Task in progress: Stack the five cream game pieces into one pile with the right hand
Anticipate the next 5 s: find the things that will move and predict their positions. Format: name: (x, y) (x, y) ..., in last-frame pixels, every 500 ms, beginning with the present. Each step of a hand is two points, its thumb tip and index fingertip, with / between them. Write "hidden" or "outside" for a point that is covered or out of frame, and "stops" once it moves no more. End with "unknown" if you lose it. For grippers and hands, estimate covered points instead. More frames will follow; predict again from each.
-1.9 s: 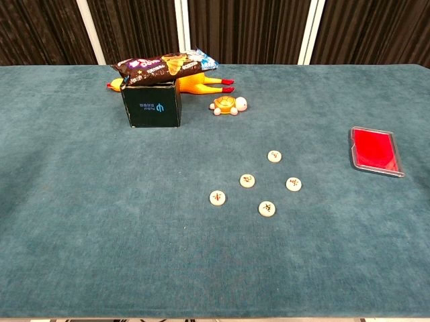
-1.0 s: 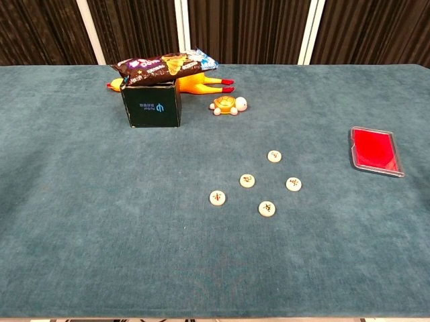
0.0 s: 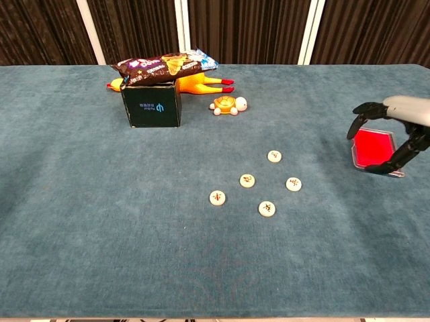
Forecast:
cream game piece with red character: (294, 184) (294, 184) (294, 184) (294, 184) (294, 184) (294, 184) (293, 184) (282, 172) (262, 176) (250, 177) (249, 177)
five-fingered robot hand: (366, 168)/(349, 138) (333, 182)/(321, 157) (315, 187)/(305, 162) (304, 191)/(295, 168) (294, 194)/(288, 174) (293, 192)/(290, 177) (292, 192)/(290, 177) (282, 180)/(278, 166) (261, 183)/(258, 168) (249, 185)/(246, 170) (248, 184)/(245, 170)

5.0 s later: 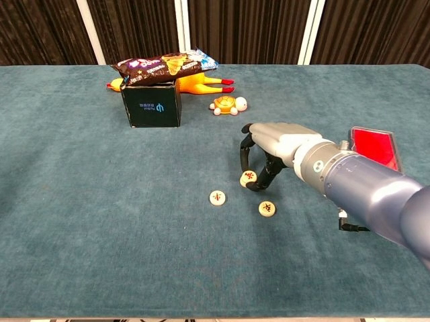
five-fingered robot hand: (248, 184)/(245, 170) (247, 184)/(243, 169) (247, 185)/(242, 170) (237, 186)/(230, 167) (227, 190)/(218, 166) (226, 197)/(218, 175) (228, 205)/(220, 184) (229, 207)/(223, 189) (225, 207)/(220, 190) (223, 206)/(218, 190) (222, 205)/(217, 191)

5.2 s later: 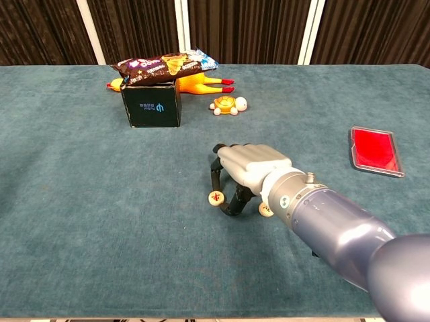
cream game piece with red character: (216, 198) (214, 200) (217, 195) (224, 182) (238, 177) (243, 174) (247, 169) stops
five-fingered robot hand: (221, 205)/(216, 191) (218, 208)/(213, 193) (219, 203)/(214, 188) (227, 190)/(222, 174) (241, 184)/(236, 169) (246, 181)/(241, 166) (249, 176)/(245, 161) stops

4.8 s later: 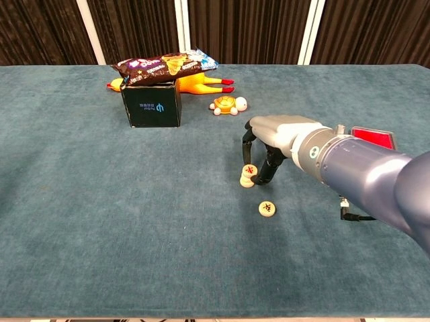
five-fingered robot hand: (253, 178)/(247, 164) (249, 176)/(243, 160) (266, 190)/(256, 169) (272, 201)/(258, 175) (264, 209)/(252, 183) (266, 214)/(257, 193) (269, 215)/(261, 197) (269, 216)/(263, 201) (269, 217)/(263, 202) (269, 218)/(264, 202) (268, 214)/(262, 198)

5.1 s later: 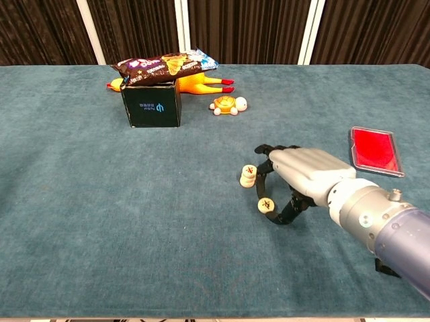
cream game piece with black character: (266, 205) (258, 174) (249, 163) stops
five-fingered robot hand: (267, 214)/(261, 198) (259, 182)/(253, 166) (250, 170)/(245, 155) (247, 170)/(243, 156) (248, 172)/(244, 158) (250, 173)/(246, 159) (252, 172)/(245, 158) (253, 167)/(246, 153) (292, 139)/(282, 120) (301, 147)/(290, 128) (282, 158)/(273, 139)

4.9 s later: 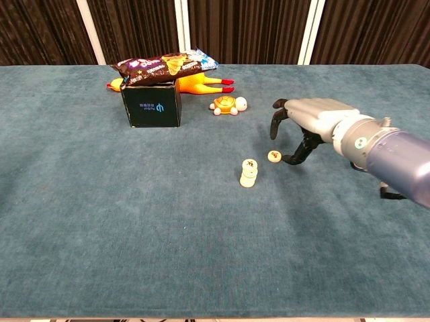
cream game piece with red character: (274, 156) (274, 156) (274, 156) (274, 156) (274, 156) (274, 156) (275, 156) (267, 144) (256, 143) (247, 148) (249, 156)
five-fingered robot hand: (283, 158)/(273, 138) (280, 162)/(271, 144) (276, 163)/(271, 148) (272, 162)/(268, 150) (271, 162)/(267, 150) (274, 163)/(270, 151) (275, 162)/(271, 150) (267, 151)/(263, 138) (256, 151)/(250, 137) (248, 156)/(241, 142) (250, 164)/(243, 149)

